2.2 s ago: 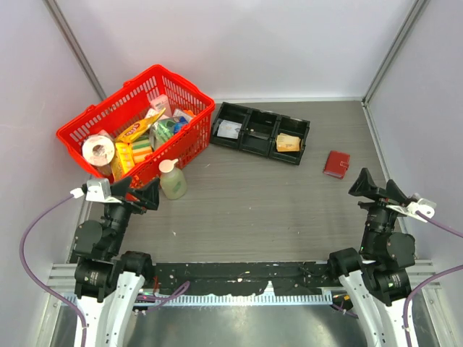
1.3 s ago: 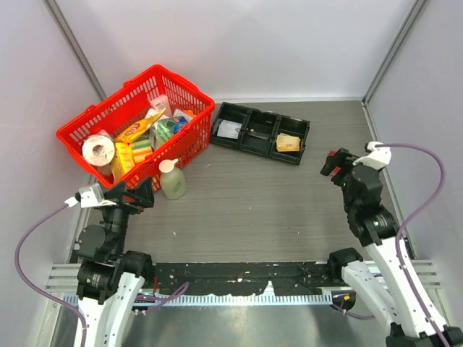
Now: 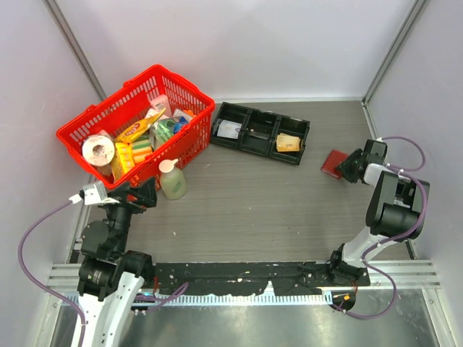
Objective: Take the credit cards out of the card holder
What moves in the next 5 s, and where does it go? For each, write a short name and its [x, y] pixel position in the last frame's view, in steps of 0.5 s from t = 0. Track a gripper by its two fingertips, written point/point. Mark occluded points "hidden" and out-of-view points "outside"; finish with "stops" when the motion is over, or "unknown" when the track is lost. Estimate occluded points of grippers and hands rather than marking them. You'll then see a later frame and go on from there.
red card holder: [335, 164] [337, 168] [313, 169] hidden [260, 200] [260, 200] [260, 200] [260, 201] [259, 201] [255, 199] [254, 198]
robot's left gripper: [130, 181]/[153, 176] [134, 180]/[157, 175] [137, 180]/[160, 175] [139, 181]/[162, 176] [142, 181]/[166, 176] [168, 174]/[191, 171] [213, 188]/[238, 189] [225, 196]/[247, 196] [235, 198]/[253, 198] [238, 200]/[252, 200] [238, 200]/[248, 200]
robot's right gripper: [337, 168]/[341, 173] [339, 168]/[339, 168] [305, 177]/[306, 177] [266, 199]/[267, 198] [237, 219]/[244, 213] [274, 194]/[288, 194] [271, 204]/[278, 206] [267, 204]/[274, 206] [262, 203]/[269, 204] stops

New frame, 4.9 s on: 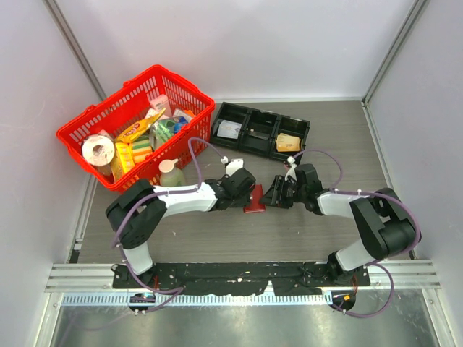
red card holder: [254, 198] [254, 197] [254, 199] [254, 200] [254, 200] [254, 200] [255, 201] [258, 205] [260, 207] stops
robot's left gripper: [238, 200]/[248, 200] [243, 200]/[248, 199] [242, 199]/[249, 199] [242, 198]/[252, 199] [246, 199]/[254, 200] [248, 200]/[250, 200] [239, 200]/[240, 200] [240, 208]/[240, 208] [242, 210]/[243, 210] [242, 211]/[242, 211] [240, 213]/[240, 213]
robot's right gripper: [260, 201]/[266, 203] [258, 198]/[264, 200] [261, 198]/[261, 198] [262, 203]/[263, 203] [262, 203]/[262, 203] [262, 203]/[262, 203] [261, 203]/[262, 203] [258, 207]/[268, 207] [250, 203]/[264, 198] [251, 209]/[264, 203] [250, 208]/[263, 202]

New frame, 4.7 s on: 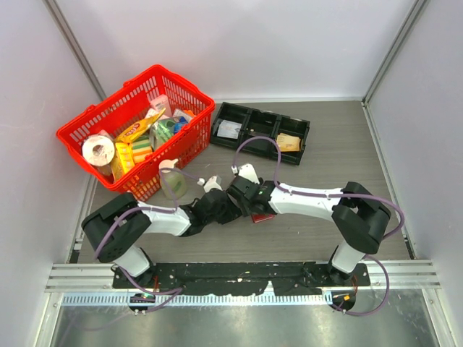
red card holder: [260, 208] [259, 209] [256, 210] [253, 212] [250, 215] [243, 216] [239, 217] stops
robot's left gripper: [241, 212]/[241, 212] [238, 214]/[239, 213] [236, 214]/[236, 213] [230, 216]/[230, 216] [220, 218]/[220, 218] [215, 219]/[215, 219] [214, 216]/[214, 216] [211, 216]/[211, 216] [215, 208]/[216, 208] [225, 205]/[225, 205] [225, 206]/[225, 206]
robot's right gripper: [249, 208]/[263, 202] [249, 207]/[263, 201] [247, 207]/[261, 201] [258, 196]/[271, 191] [273, 210]/[285, 207] [241, 196]/[262, 189] [224, 211]/[243, 199] [227, 213]/[247, 204] [245, 209]/[265, 202] [238, 201]/[258, 196] [227, 211]/[245, 206]

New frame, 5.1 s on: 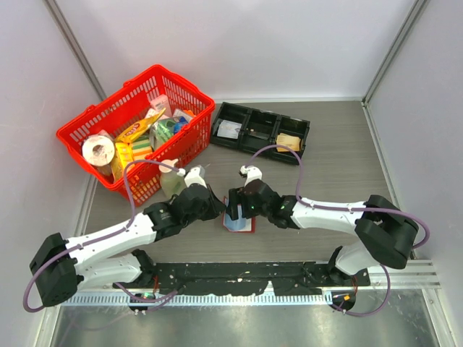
black credit card: hidden [233, 218] [231, 219] [224, 220] stops
robot's left gripper: [224, 206]/[224, 206] [216, 214]/[216, 214] [211, 218]/[211, 218] [201, 212]/[209, 210] [213, 216]/[216, 215] [217, 219]/[223, 216] [215, 221]/[223, 217] [218, 219]/[225, 216] [219, 218]/[227, 215] [219, 219]/[228, 217] [218, 221]/[228, 219]
robot's right gripper: [227, 211]/[245, 205] [229, 212]/[247, 207] [240, 215]/[258, 209] [236, 203]/[252, 198] [230, 213]/[236, 211] [239, 217]/[242, 217] stops

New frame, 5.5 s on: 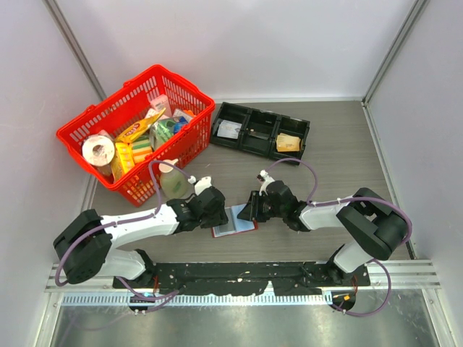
red card holder: [234, 220] [234, 220] [234, 220] [236, 220] [243, 220] [255, 220] [260, 220] stops
black credit card: [226, 220] [226, 220] [226, 220] [230, 220] [243, 218] [262, 216] [271, 215] stops
robot's left gripper: [216, 221]/[227, 219] [217, 222]/[226, 220] [220, 221]/[227, 220] [222, 219]/[229, 218] [236, 217]/[243, 215] [259, 215]/[266, 214] [273, 212]/[281, 211] [256, 207]/[264, 206] [239, 220]/[245, 220] [222, 209]/[228, 209] [248, 205]/[261, 207]
robot's right gripper: [238, 217]/[242, 217] [238, 217]/[242, 217] [239, 216]/[242, 216] [239, 217]/[243, 217] [246, 217]/[250, 217] [268, 203]/[272, 204] [289, 197]/[296, 199] [272, 211]/[277, 211] [262, 218]/[266, 218] [258, 212]/[262, 212] [272, 207]/[276, 208]

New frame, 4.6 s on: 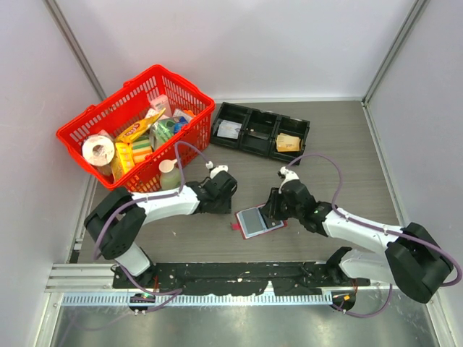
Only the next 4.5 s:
red card holder: [260, 220] [260, 220] [260, 219] [255, 217] [249, 216] stops
black credit card: [271, 215] [271, 216] [267, 216] [261, 215] [256, 212] [255, 212] stops
robot's left gripper: [220, 209]/[229, 209] [252, 209]/[264, 212] [240, 215]/[251, 219] [228, 206]/[238, 209] [233, 202]/[244, 204] [237, 211]/[247, 210] [243, 211]/[252, 208] [244, 210]/[251, 206] [245, 212]/[247, 211] [246, 214]/[247, 214]
robot's right gripper: [262, 211]/[266, 211] [272, 208]/[276, 209] [266, 215]/[270, 215] [266, 217]/[270, 217] [263, 209]/[266, 209] [260, 211]/[263, 211] stops

